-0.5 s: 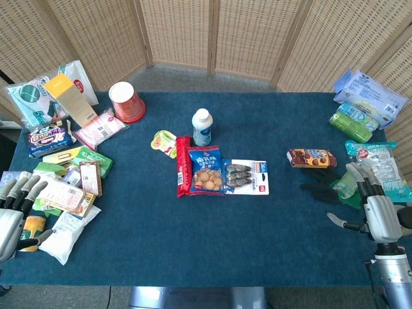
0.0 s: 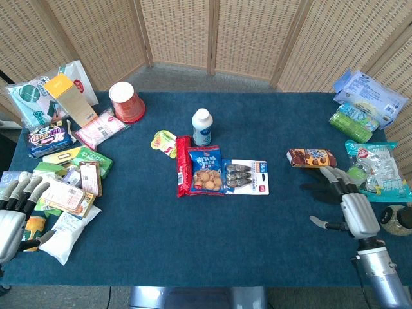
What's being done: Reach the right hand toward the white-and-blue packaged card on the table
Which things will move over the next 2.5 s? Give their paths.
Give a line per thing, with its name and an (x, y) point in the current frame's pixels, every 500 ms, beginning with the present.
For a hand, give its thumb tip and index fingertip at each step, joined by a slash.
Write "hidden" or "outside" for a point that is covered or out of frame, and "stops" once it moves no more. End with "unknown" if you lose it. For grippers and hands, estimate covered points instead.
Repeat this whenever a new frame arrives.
left hand: (54, 232)/(49, 183) (50, 229)/(44, 181) (50, 227)/(43, 178) (46, 225)/(39, 177) stops
right hand: (310, 218)/(321, 169) (265, 207)/(261, 160) (238, 201)/(230, 160) (234, 196)/(227, 157) (234, 196)/(228, 160) (241, 194)/(234, 164)

